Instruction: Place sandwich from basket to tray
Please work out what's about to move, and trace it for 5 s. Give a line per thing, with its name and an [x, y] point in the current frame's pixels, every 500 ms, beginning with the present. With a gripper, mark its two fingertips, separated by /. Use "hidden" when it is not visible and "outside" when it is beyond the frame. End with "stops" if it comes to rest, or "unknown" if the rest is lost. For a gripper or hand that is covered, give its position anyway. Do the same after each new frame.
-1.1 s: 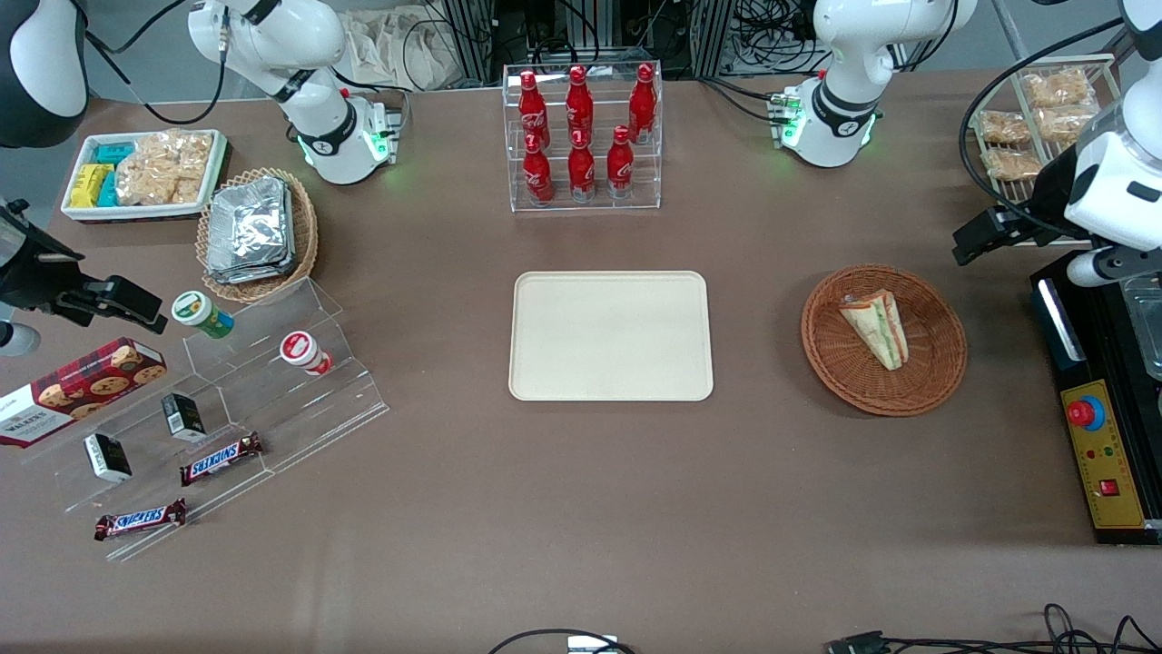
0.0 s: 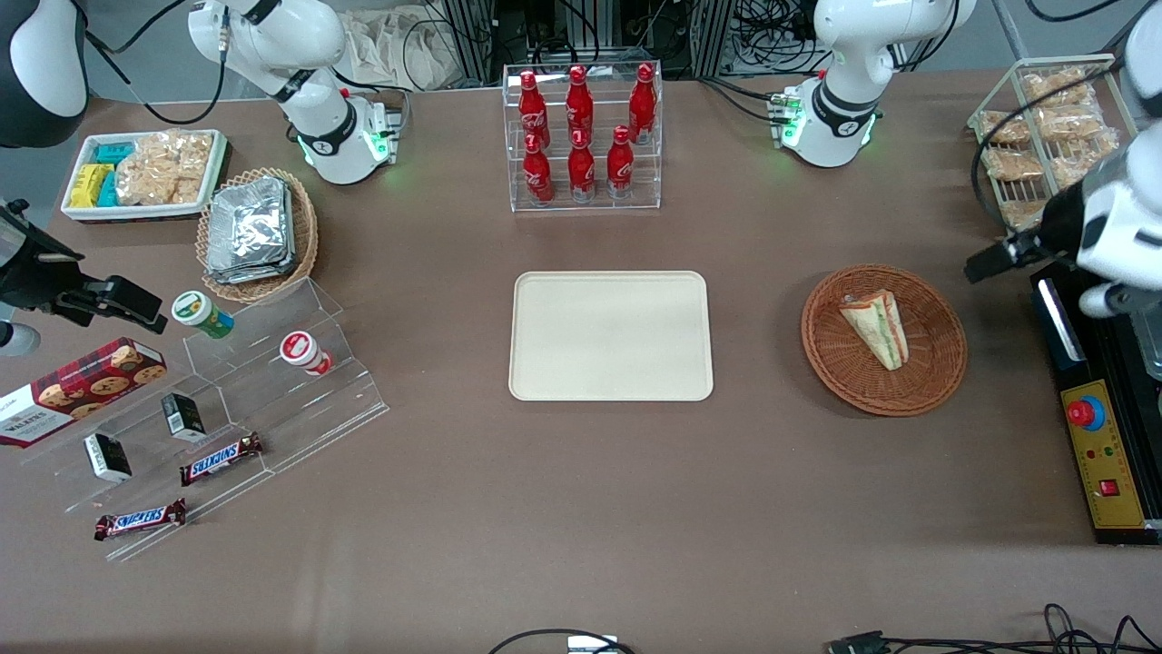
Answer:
wrapped triangular sandwich: [877, 327] [877, 327] [877, 327] [877, 329] [887, 323] [947, 282] [896, 266] [768, 267] [713, 304] [686, 337] [683, 345]
gripper: [970, 276]/[1035, 250] [907, 318]/[951, 287] [875, 327]/[911, 298] [859, 334]/[892, 306] [867, 326]/[881, 314] [919, 286]/[928, 280] [987, 236]/[1000, 231] [766, 232]/[780, 230] [694, 269]/[707, 267] [681, 315]/[691, 314] [678, 333]/[688, 333]

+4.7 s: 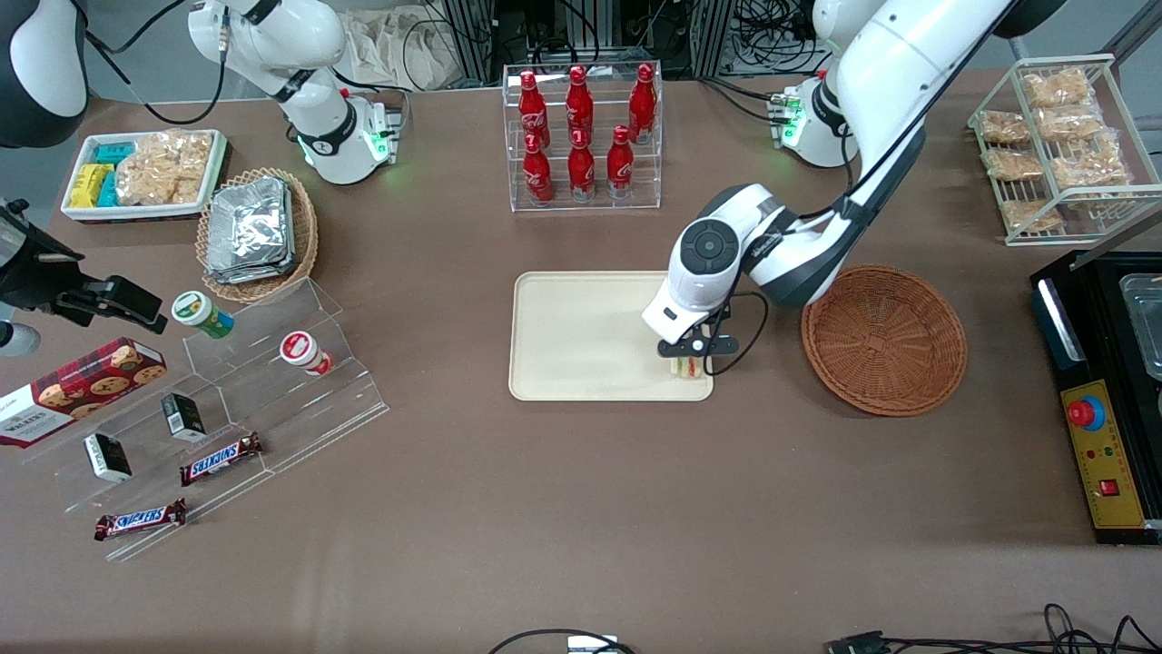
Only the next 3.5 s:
gripper: [681, 326]/[691, 325] [674, 335]/[692, 334] [676, 343]/[726, 334] [780, 295]/[844, 285] [967, 267]/[1032, 248] [1024, 251]/[1092, 236] [1047, 249]/[1121, 234] [1044, 257]/[1118, 243]

